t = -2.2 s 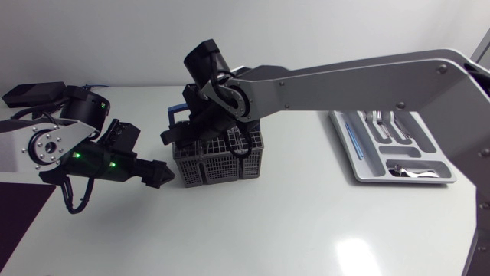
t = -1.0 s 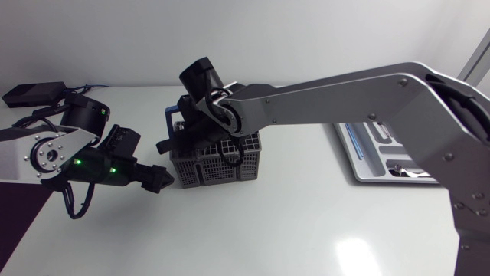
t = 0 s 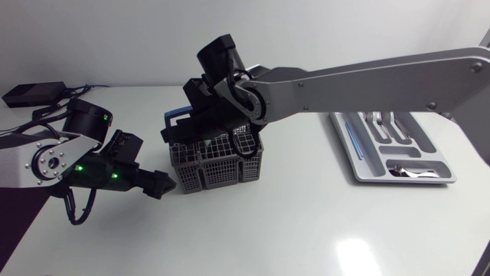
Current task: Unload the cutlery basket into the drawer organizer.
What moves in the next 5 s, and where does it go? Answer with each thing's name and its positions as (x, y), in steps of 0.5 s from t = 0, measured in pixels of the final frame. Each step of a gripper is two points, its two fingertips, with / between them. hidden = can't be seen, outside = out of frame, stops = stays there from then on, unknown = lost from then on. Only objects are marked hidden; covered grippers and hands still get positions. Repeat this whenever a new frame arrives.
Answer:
small metal spoon: (193, 156) (192, 147) (190, 119) (253, 115) (327, 131) (399, 150) (414, 161) (414, 169) stops
robot's left gripper: (151, 183)/(177, 192) (152, 184)/(178, 193) (149, 182)/(176, 191) (156, 176)/(187, 176) (177, 168)/(210, 168) (188, 155)/(221, 156) (190, 152)/(223, 154) (194, 149)/(227, 151) (192, 149)/(225, 154) (194, 152)/(226, 157) (197, 148)/(229, 152)
robot's right gripper: (174, 140)/(174, 140) (169, 134)/(170, 134) (177, 99)/(177, 99) (248, 100)/(248, 100) (335, 123)/(335, 123) (400, 145)/(400, 145) (411, 157)/(411, 157) (403, 170)/(427, 157) (390, 162)/(421, 145) (361, 159)/(392, 142) (344, 166)/(374, 149)

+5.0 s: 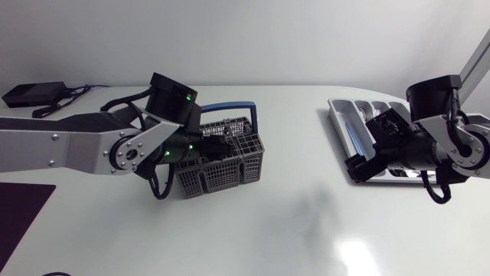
light green plastic spoon: hidden hidden hidden hidden hidden hidden hidden hidden hidden (211, 144) (234, 150)
robot's left gripper: (197, 148)/(229, 152) (197, 143)/(229, 146) (193, 147)/(225, 150) (193, 146)/(225, 149) (190, 145)/(222, 146) (192, 141)/(224, 139) (189, 131)/(222, 129) (187, 121)/(221, 129) (184, 120)/(220, 133) (186, 134)/(223, 128) (211, 148)/(250, 132)
robot's right gripper: (344, 166)/(374, 149) (340, 167)/(370, 150) (339, 169)/(368, 152) (338, 172)/(367, 155) (338, 174)/(367, 157) (337, 173)/(366, 156) (336, 175)/(365, 158) (333, 178)/(362, 159) (328, 177)/(356, 155) (324, 178)/(351, 150) (291, 183)/(315, 152)

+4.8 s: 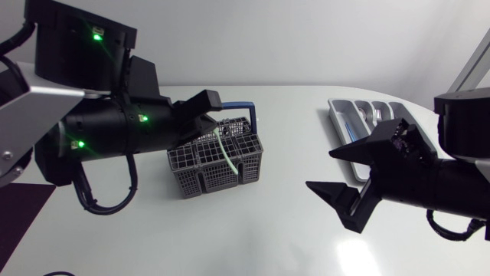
light green plastic spoon: (222, 145) (251, 157) (260, 156) (265, 156) (263, 155) (315, 150) (387, 153) (418, 157) (422, 162) (421, 164) (419, 167)
robot's left gripper: (198, 138)/(236, 122) (229, 151)/(269, 134) (241, 148)/(282, 129) (260, 142)/(260, 142) (250, 146)/(282, 128) (200, 95)/(232, 60) (172, 103)/(209, 82) (154, 126)/(192, 119) (144, 136)/(181, 135) (139, 137)/(176, 137) (123, 140)/(161, 143)
robot's right gripper: (305, 187)/(330, 156) (268, 177)/(288, 152) (255, 166)/(268, 152) (257, 159)/(259, 157) (259, 161)/(259, 161) (309, 155)/(309, 155) (378, 158)/(378, 158) (409, 159)/(409, 159) (416, 167)/(416, 167) (413, 175)/(420, 154) (404, 145)/(427, 121)

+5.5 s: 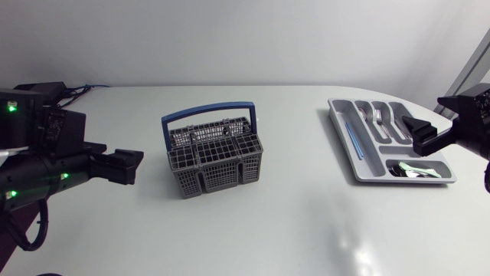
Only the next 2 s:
robot's left gripper: (107, 152)/(146, 161) (98, 166)/(137, 179) (83, 169)/(125, 179) (70, 171)/(112, 176) unknown
robot's right gripper: (398, 120)/(436, 102) (406, 123)/(457, 112) (403, 141)/(455, 134) (390, 165)/(436, 163) unknown

